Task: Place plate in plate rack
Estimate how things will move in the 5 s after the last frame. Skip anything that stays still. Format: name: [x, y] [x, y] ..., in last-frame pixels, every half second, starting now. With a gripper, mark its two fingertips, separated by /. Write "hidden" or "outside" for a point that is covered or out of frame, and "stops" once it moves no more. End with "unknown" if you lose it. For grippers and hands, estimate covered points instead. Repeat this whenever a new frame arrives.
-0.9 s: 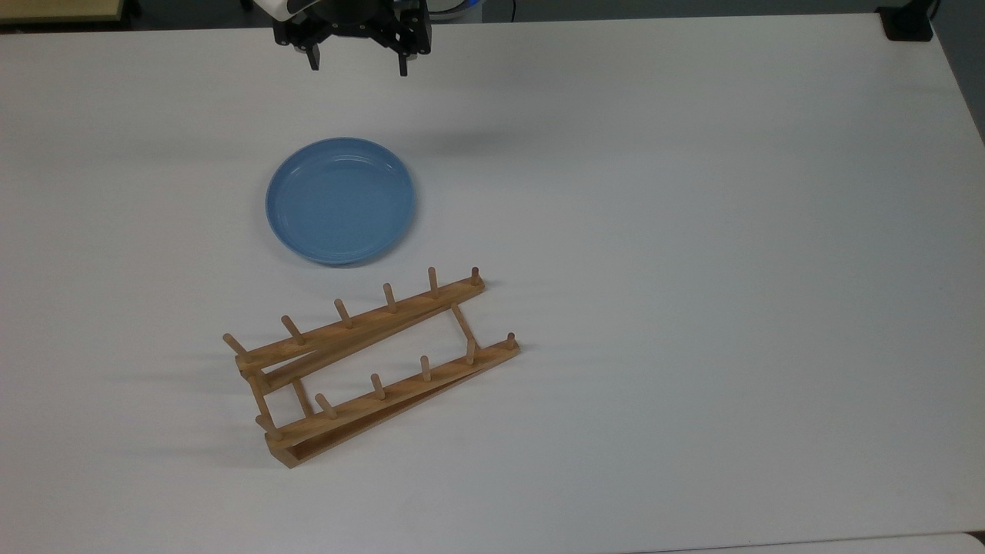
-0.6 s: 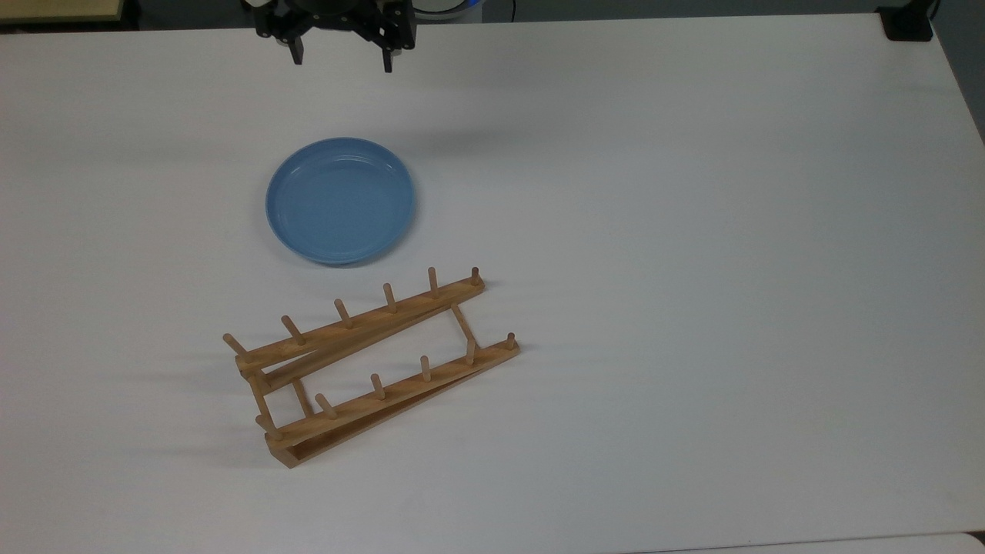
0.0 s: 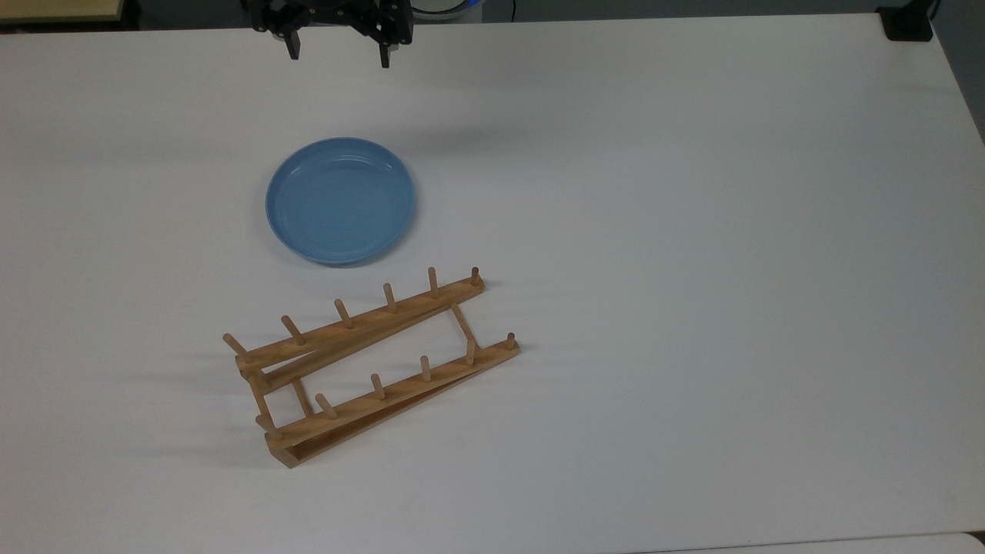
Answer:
blue plate: [340, 202] [340, 202] [340, 202] [340, 202] [340, 202] [346, 202] [355, 215] [290, 168] [260, 196] [275, 263] [319, 310]
gripper: [300, 53]/[383, 61] [300, 62]/[382, 67] [261, 85]/[337, 80] [219, 161]/[282, 156] [238, 202]/[286, 198] [274, 220]/[294, 218] [285, 221]/[291, 220] [212, 157]/[216, 157] [148, 150]/[153, 151] [179, 198]/[184, 200] [244, 245]/[249, 247]

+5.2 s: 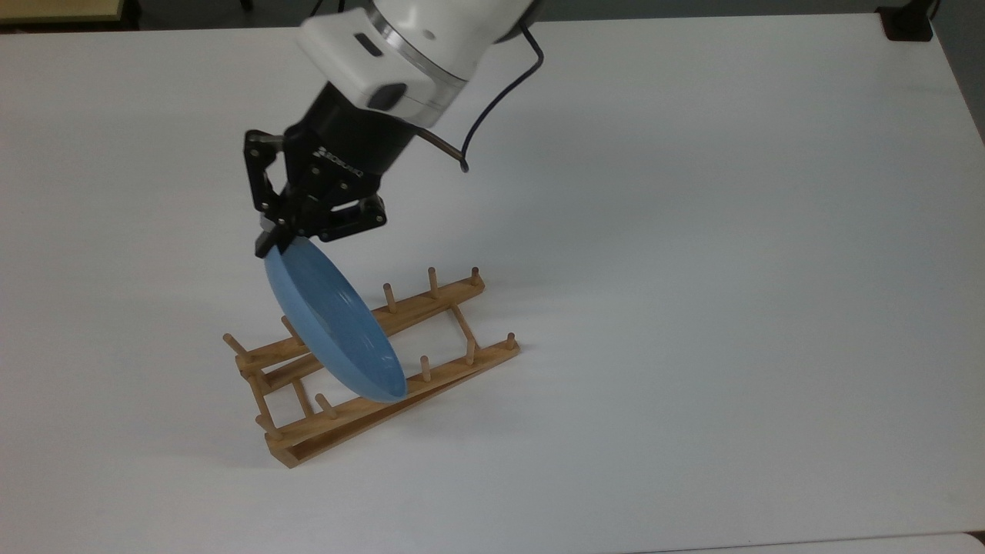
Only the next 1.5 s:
blue plate: [335, 317] [364, 338] [371, 329] [368, 324]
gripper: [260, 253]/[265, 255] [301, 282]/[305, 284] [307, 284]/[330, 293] [305, 263]/[383, 292]

